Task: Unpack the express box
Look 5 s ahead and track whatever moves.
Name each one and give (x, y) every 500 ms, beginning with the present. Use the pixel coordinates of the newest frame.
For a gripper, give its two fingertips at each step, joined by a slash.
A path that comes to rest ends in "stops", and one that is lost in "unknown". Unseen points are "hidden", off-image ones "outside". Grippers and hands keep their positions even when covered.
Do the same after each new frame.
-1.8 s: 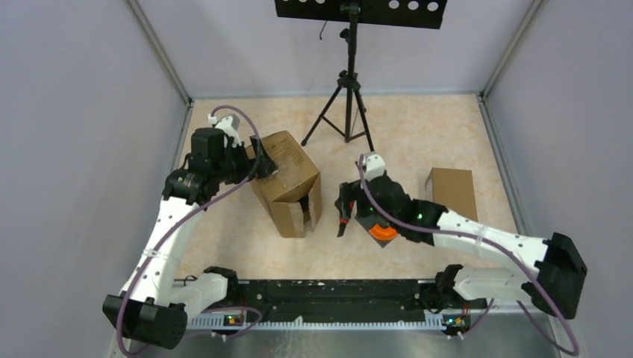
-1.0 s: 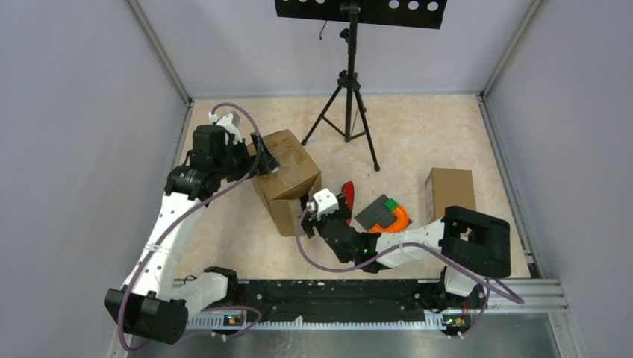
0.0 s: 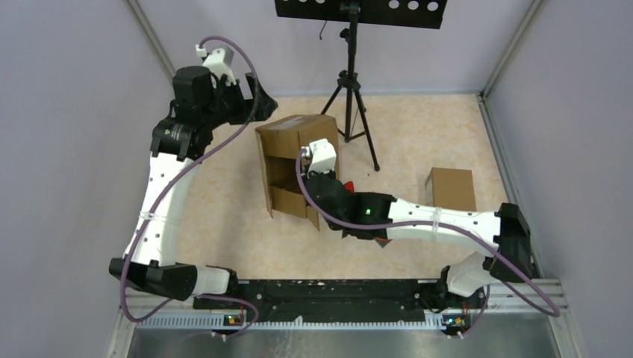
large cardboard box: (297, 168) (297, 160) (290, 155) (300, 161) (305, 165) (302, 166) (300, 174) (318, 176) (333, 175) (339, 179) (340, 177)
robot's left gripper: (248, 107)/(275, 104) (249, 154)/(274, 152) (240, 172)/(251, 170) (251, 165)/(256, 163) (252, 163)/(263, 160) (269, 160)/(274, 158) (288, 178)/(296, 173) (304, 177)/(322, 173) (328, 176)/(348, 175) (335, 182)/(345, 182) (345, 169)/(345, 169)
robot's right gripper: (306, 176)/(306, 176) (302, 164)/(302, 164) (303, 162)/(303, 162) (308, 162)/(308, 162) (305, 169)/(305, 169) (299, 169)/(299, 169) (308, 174)/(308, 174) (331, 182)/(331, 182) (361, 182)/(361, 182) (367, 181)/(367, 181) (368, 177)/(368, 177)

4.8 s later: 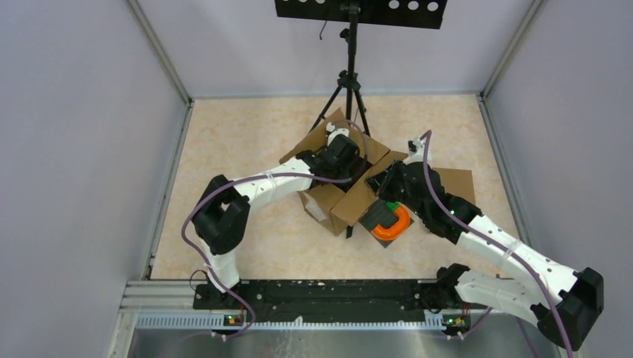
large cardboard box: (339, 179) (342, 175) (336, 170) (329, 169) (331, 170) (336, 168) (339, 166) (333, 164) (313, 150) (289, 132) (272, 126)
slim purple box: hidden hidden hidden hidden hidden hidden hidden (330, 168) (307, 168) (276, 168) (262, 180)
robot's left gripper: (344, 178)/(344, 178) (340, 148)/(340, 148) (333, 149)/(336, 149) (319, 175)/(332, 174) (329, 164)/(349, 159) (352, 172)/(360, 169) (347, 170)/(355, 169) (329, 163)/(337, 162) (316, 173)/(324, 172) (273, 161)/(282, 162) (251, 184)/(261, 183)
robot's right gripper: (369, 179)/(369, 179) (370, 173)/(370, 173) (362, 170)/(362, 170) (353, 176)/(353, 176) (350, 181)/(350, 181) (358, 188)/(358, 188) (362, 178)/(362, 178) (365, 176)/(365, 176) (354, 167)/(354, 167) (310, 139)/(310, 139) (269, 126)/(270, 126)

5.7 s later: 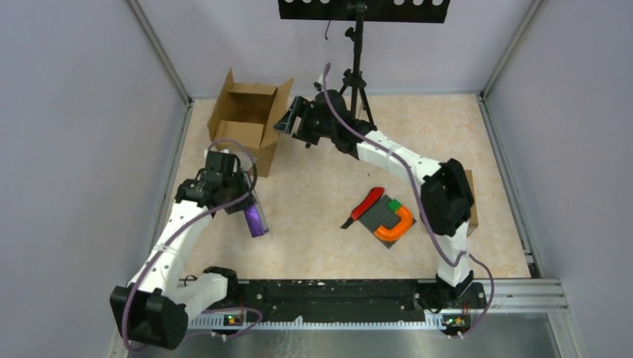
small taped cardboard box: (452, 201) (452, 201) (452, 201) (452, 201) (447, 202) (432, 206) (417, 209) (417, 207) (412, 199) (406, 191) (404, 188)
grey plate with orange curved piece: (388, 222) (388, 222) (388, 222) (388, 222) (385, 223) (379, 228) (372, 232) (372, 232) (370, 233) stops
robot's left gripper: (246, 206)/(255, 201) (237, 209)/(246, 202) (230, 206)/(252, 190) (258, 203)/(283, 197) (299, 203)/(323, 205) (318, 200)/(340, 201) (366, 203)/(387, 206) (391, 200)/(404, 201) (396, 185)/(404, 185) (386, 181)/(392, 181) (370, 198)/(376, 199)
robot's right gripper: (274, 129)/(291, 135) (308, 142)/(328, 145) (355, 148)/(380, 152) (439, 155)/(464, 171) (460, 170)/(479, 190) (408, 173)/(428, 187) (417, 177)/(439, 192) (418, 184)/(439, 198) (421, 188)/(434, 196) (419, 183)/(424, 186) (408, 163)/(426, 172)

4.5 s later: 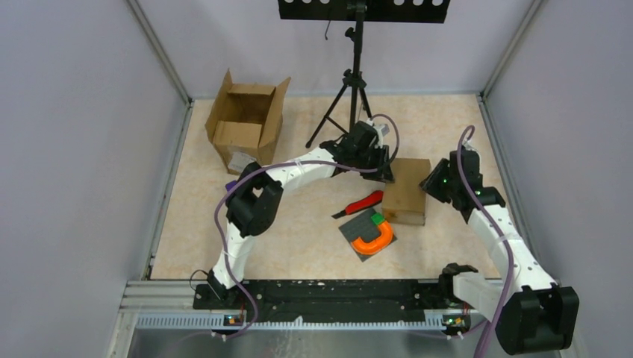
robot's left gripper: (388, 181)/(394, 182) (370, 198)/(376, 199) (367, 196)/(375, 196) (361, 185)/(381, 183) (383, 186)/(401, 182) (386, 186)/(400, 182) (385, 187)/(399, 183) (385, 181)/(404, 177) (379, 183)/(399, 180) (365, 171)/(386, 167) (359, 184)/(375, 181)
robot's right gripper: (421, 184)/(426, 188) (407, 165)/(422, 173) (428, 162)/(448, 176) (414, 167)/(430, 180) (409, 168)/(423, 181) (407, 164)/(414, 169) (404, 160)/(411, 165) (400, 165)/(418, 176) (401, 167)/(420, 177) (411, 164)/(433, 175) (419, 173)/(439, 185)

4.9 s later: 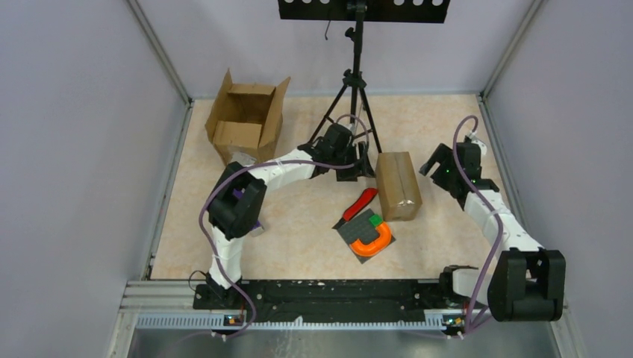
small taped cardboard box: (399, 186) (397, 188) (394, 186) (390, 180) (356, 193) (321, 205) (299, 216) (301, 220) (302, 216) (298, 206) (295, 205)
robot's left gripper: (359, 179)/(375, 175) (365, 191)/(378, 189) (365, 195)/(379, 193) (359, 185)/(374, 183) (324, 193)/(341, 192) (282, 215)/(301, 214) (283, 215)/(300, 211) (282, 220)/(300, 216) (292, 205)/(310, 201) (284, 193)/(302, 188) (283, 192)/(301, 188)
robot's right gripper: (423, 168)/(443, 181) (411, 178)/(431, 189) (411, 179)/(431, 190) (406, 168)/(426, 179) (374, 177)/(395, 184) (319, 187)/(340, 190) (301, 187)/(323, 188) (332, 181)/(355, 179) (340, 196)/(361, 185) (344, 205)/(363, 193) (348, 206)/(366, 195)

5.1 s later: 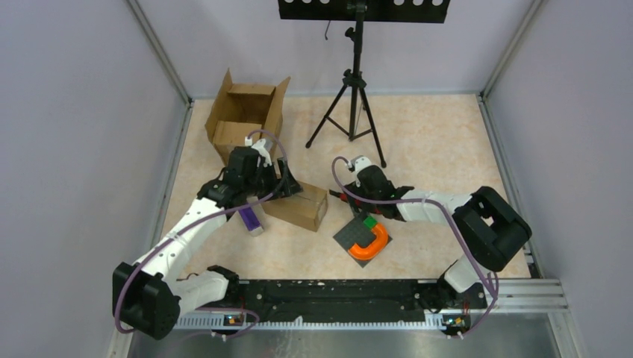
red utility knife: (354, 201) (361, 200) (354, 191) (343, 181) (331, 174) (324, 180) (321, 181) (320, 178) (318, 176) (320, 192) (331, 232)
robot's left gripper: (283, 192)/(301, 188) (284, 191)/(304, 187) (287, 180)/(307, 175) (300, 175)/(317, 169) (311, 168)/(323, 160) (314, 165)/(320, 161) (316, 168)/(318, 166) (312, 165)/(314, 163) (308, 165)/(313, 160) (282, 137)/(306, 135) (316, 174)/(323, 190)
robot's right gripper: (352, 205)/(371, 194) (356, 202)/(366, 198) (363, 202)/(368, 199) (360, 189)/(366, 187) (324, 173)/(330, 170) (318, 178)/(323, 174) (306, 189)/(323, 175) (315, 193)/(326, 181) (325, 180)/(327, 178) (338, 198)/(340, 194) (358, 253)/(359, 250)

